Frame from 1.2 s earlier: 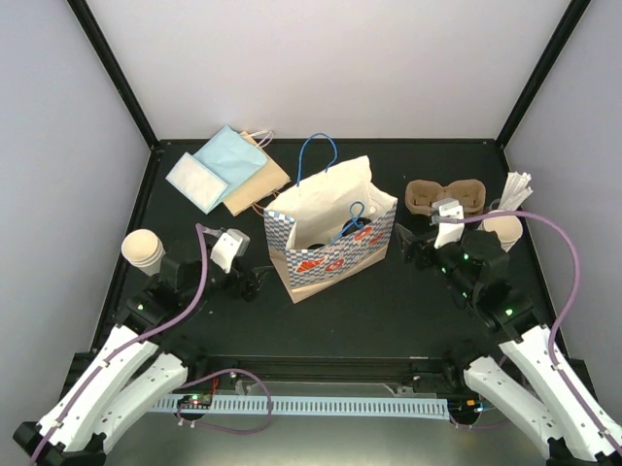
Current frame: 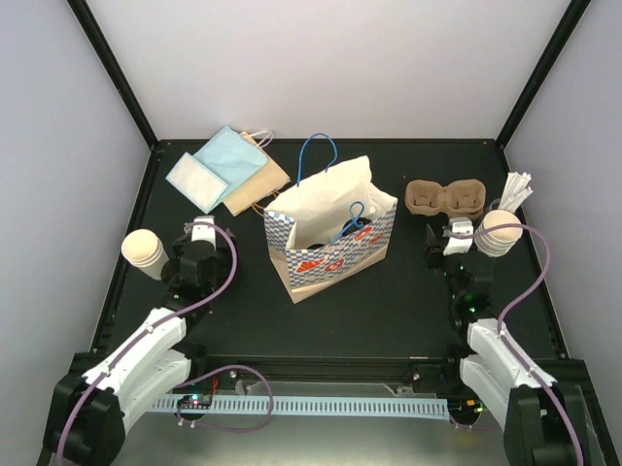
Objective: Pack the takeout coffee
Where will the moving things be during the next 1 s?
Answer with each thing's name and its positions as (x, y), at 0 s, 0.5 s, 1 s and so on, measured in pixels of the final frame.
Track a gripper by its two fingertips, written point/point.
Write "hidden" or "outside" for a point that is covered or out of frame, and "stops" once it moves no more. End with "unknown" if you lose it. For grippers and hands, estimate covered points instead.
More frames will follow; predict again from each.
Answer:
left gripper: (188, 226)/(229, 229) (177, 221)/(218, 222) (185, 208)/(222, 211)
right gripper: (428, 224)/(468, 229) (421, 222)/(461, 223) (424, 211)/(467, 218)

